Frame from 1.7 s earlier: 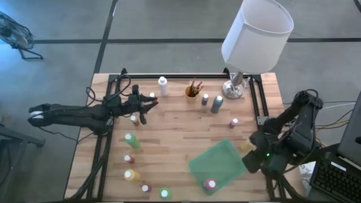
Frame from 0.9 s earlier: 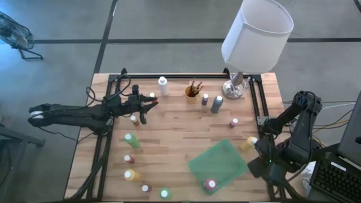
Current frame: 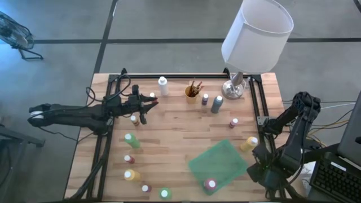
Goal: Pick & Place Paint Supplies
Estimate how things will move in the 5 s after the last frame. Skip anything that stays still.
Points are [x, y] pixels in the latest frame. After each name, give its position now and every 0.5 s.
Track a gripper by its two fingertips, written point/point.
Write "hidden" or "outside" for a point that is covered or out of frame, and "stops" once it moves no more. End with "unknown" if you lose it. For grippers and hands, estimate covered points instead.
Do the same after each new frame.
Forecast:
small red paint bottle: hidden hidden hidden hidden hidden hidden hidden hidden [239, 169] [230, 173] [221, 176]
robot's right gripper: [260, 168]/[265, 164] [256, 171]/[262, 167] [256, 171]/[262, 168] [256, 172]/[263, 167] [257, 170]/[263, 166] [256, 170]/[262, 166] [257, 172]/[260, 169] [259, 176]/[262, 173] [244, 170]/[247, 167] [233, 166]/[235, 162] [225, 179]/[226, 174]

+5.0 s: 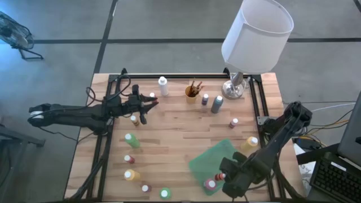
small red paint bottle: [221, 176] [219, 179] [217, 181] [216, 182] [215, 183] stops
robot's right gripper: [225, 179]/[226, 174] [223, 181]/[224, 177] [221, 183]/[222, 179] [220, 184]/[222, 180] [219, 185]/[221, 179] [218, 187]/[219, 182] [218, 188]/[220, 182] [234, 168]/[236, 164] [250, 146]/[255, 143] [252, 141]/[260, 137] [252, 142]/[258, 139]

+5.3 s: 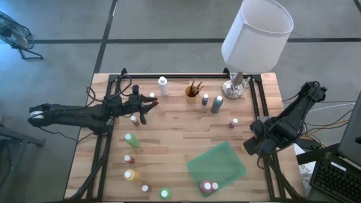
large yellow paint bottle: [249, 144] [253, 143] [236, 138] [230, 160] [224, 174] [222, 178] stops
robot's right gripper: [253, 143]/[256, 141] [258, 141]/[261, 138] [244, 139]/[246, 136] [234, 161]/[237, 157] [227, 176]/[230, 172] [226, 179]/[228, 175] [225, 180]/[228, 176] [225, 180]/[227, 177] [224, 182]/[228, 175] [223, 183]/[229, 174] [222, 169]/[228, 160]

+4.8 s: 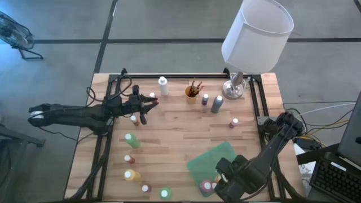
robot's right gripper: [222, 181]/[228, 172] [219, 152]/[224, 144] [230, 134]/[236, 127] [239, 124]/[248, 119] [236, 125]/[243, 120] [236, 118]/[243, 114] [233, 120]/[241, 116] [233, 122]/[239, 118] [231, 122]/[238, 118] [230, 121]/[237, 118] [231, 124]/[236, 121]

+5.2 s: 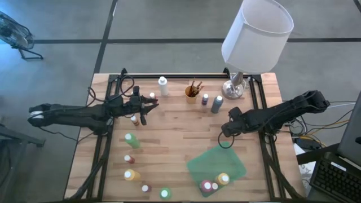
small purple paint bottle: hidden hidden hidden [230, 123] [237, 145] [236, 162] [231, 169] [230, 175] stops
robot's right gripper: [231, 124]/[236, 121] [232, 124]/[235, 122] [232, 127]/[235, 125] [231, 125]/[233, 121] [239, 147]/[239, 143] [240, 164]/[239, 159] [234, 171]/[234, 166] [233, 177]/[232, 173] stops

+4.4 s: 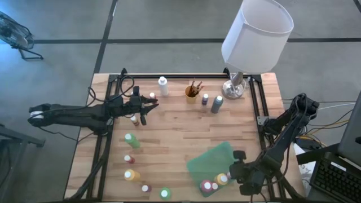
robot's right gripper: [231, 178]/[230, 173] [230, 179]/[230, 174] [230, 178]/[229, 174] [231, 181]/[229, 173] [234, 183]/[232, 173] [238, 168]/[236, 159] [229, 129]/[230, 122] [224, 109]/[228, 102] [217, 104]/[222, 97] [216, 98]/[223, 92] [215, 100]/[220, 95]

